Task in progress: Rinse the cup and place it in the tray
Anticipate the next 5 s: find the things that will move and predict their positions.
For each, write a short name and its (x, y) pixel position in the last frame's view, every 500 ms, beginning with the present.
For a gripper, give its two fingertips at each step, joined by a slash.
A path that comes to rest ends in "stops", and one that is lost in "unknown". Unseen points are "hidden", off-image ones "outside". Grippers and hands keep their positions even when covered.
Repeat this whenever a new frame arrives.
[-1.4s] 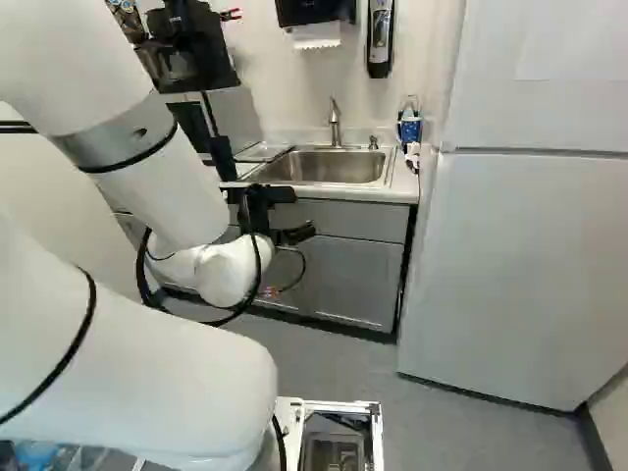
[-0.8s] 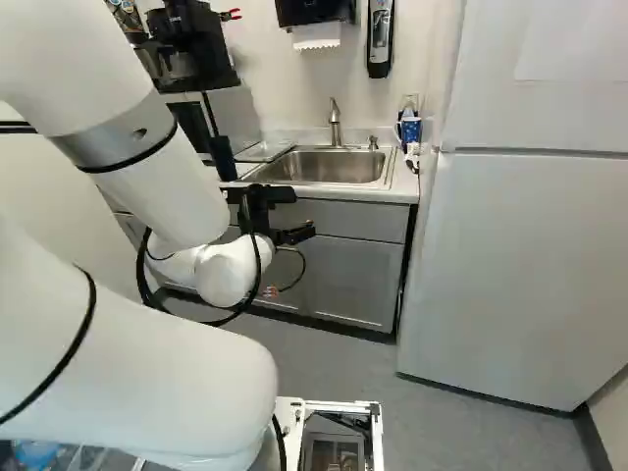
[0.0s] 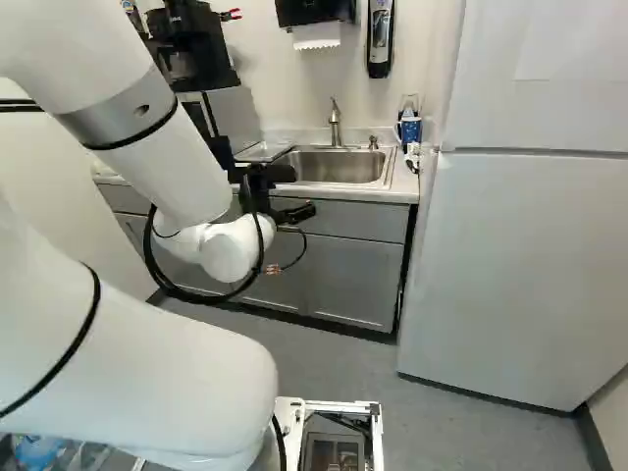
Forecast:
black gripper with orange tips: (268, 205)/(313, 207) (268, 194)/(313, 196) (268, 183)/(312, 185) (268, 172)/(312, 174) (267, 161)/(311, 163) (267, 151)/(311, 153) (267, 141)/(311, 143) (267, 132)/(311, 133) (266, 122)/(311, 124) (266, 112)/(311, 113) (265, 101)/(311, 102)

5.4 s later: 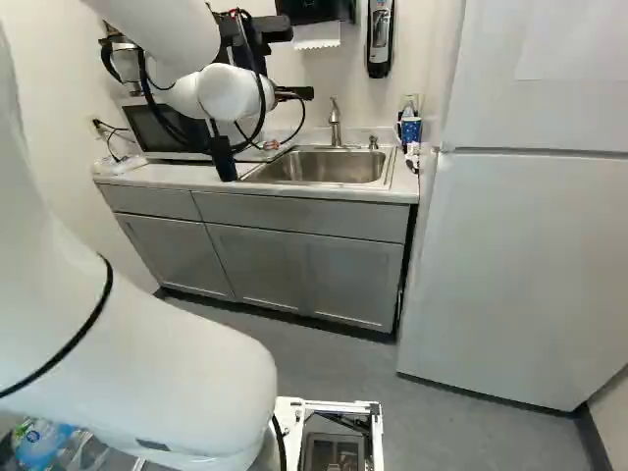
metal faucet handle: (335, 105) (335, 105) (335, 105) (335, 106) (333, 107) (326, 109) (329, 110) (339, 111) (348, 113) stops
black gripper with orange tips: (265, 92)/(311, 93) (264, 82)/(310, 83) stops

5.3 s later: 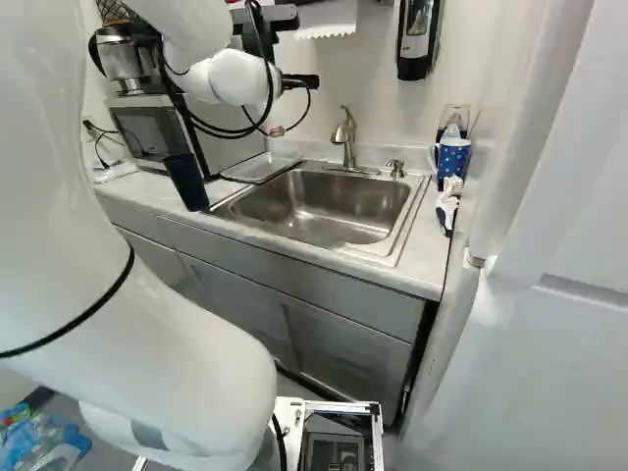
black gripper with orange tips: (270, 81)/(316, 83) (282, 90)/(328, 92) (292, 101)/(337, 103) (300, 110)/(345, 112) (304, 107)/(349, 109) (305, 103)/(351, 105) (306, 100)/(351, 102) (307, 95)/(352, 97) (311, 95)/(357, 97) (314, 99)/(361, 101) (314, 109)/(363, 111)

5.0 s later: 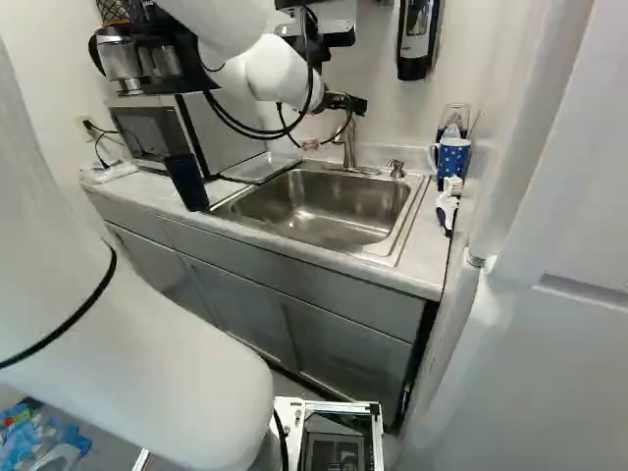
black gripper with orange tips: (314, 109)/(363, 111) (308, 132)/(360, 134) (305, 144)/(358, 146) (305, 144)/(358, 146) (305, 144)/(358, 146) (306, 144)/(358, 146) (305, 148)/(357, 150) (304, 155)/(356, 159) (302, 160)/(354, 165) (301, 164)/(353, 169) (303, 158)/(354, 162)

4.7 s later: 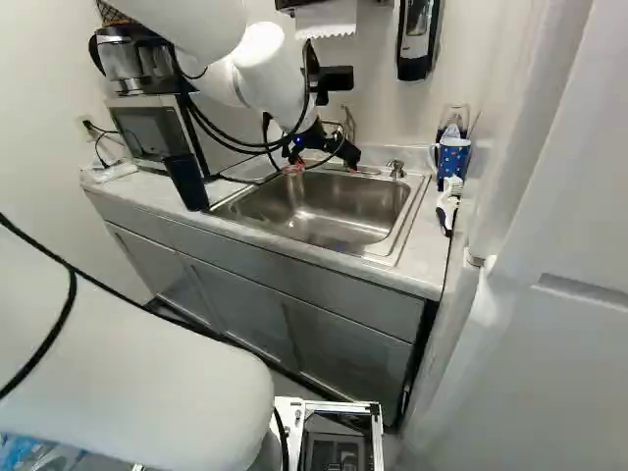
black gripper with orange tips: (300, 166)/(352, 171) (304, 153)/(356, 157) (307, 136)/(359, 138) (310, 122)/(361, 123) (307, 119)/(356, 119) (305, 116)/(351, 116) (303, 112)/(348, 112) (304, 108)/(348, 109) (305, 105)/(349, 106) (307, 104)/(351, 105) (309, 103)/(354, 105)

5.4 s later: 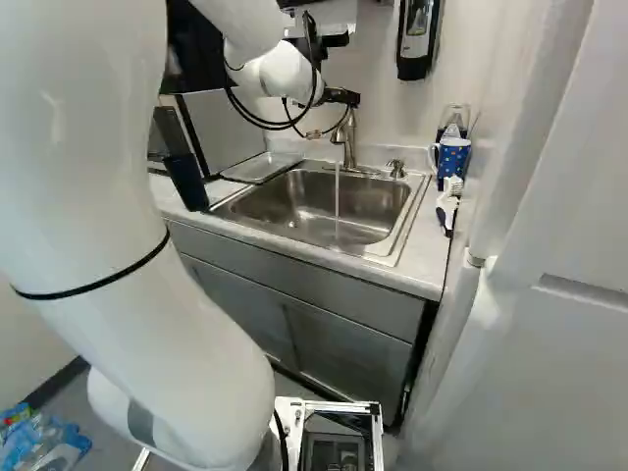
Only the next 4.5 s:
black gripper with orange tips: (310, 102)/(356, 104) (311, 114)/(360, 116) (311, 129)/(362, 131) (307, 147)/(358, 150) (304, 165)/(355, 169) (303, 178)/(353, 181) (301, 178)/(350, 181) (289, 173)/(338, 172) (273, 166)/(322, 166) (258, 165)/(307, 162)

